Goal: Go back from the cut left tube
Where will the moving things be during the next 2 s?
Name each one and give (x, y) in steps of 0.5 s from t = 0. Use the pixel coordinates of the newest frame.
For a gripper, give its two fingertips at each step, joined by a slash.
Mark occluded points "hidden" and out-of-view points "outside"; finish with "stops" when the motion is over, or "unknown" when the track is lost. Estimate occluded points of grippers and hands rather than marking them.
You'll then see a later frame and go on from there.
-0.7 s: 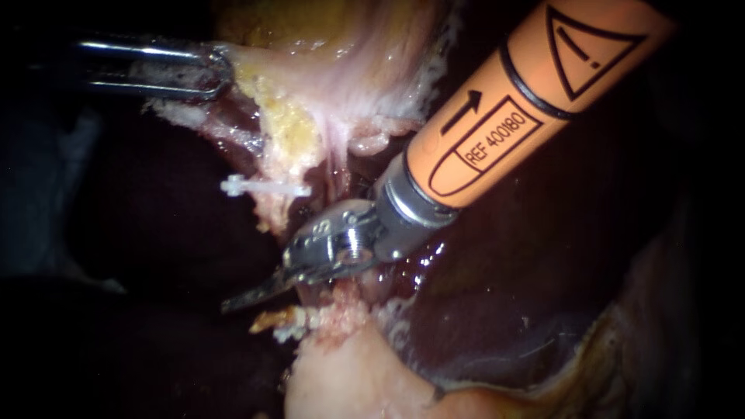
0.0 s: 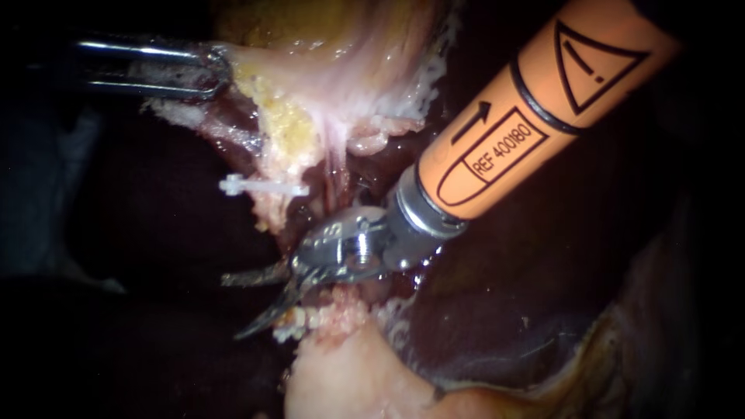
yellowish gallbladder: (324, 70) (324, 70) (324, 70) (332, 71) (348, 73)
left gripper: (228, 61)/(225, 84) (225, 59)/(222, 83) (225, 59)/(222, 83) (243, 66)/(239, 90) (277, 79)/(272, 104)
right gripper: (221, 280)/(235, 339) (326, 266)/(338, 330) (441, 234)/(450, 305) (473, 221)/(480, 292) (473, 221)/(480, 292)

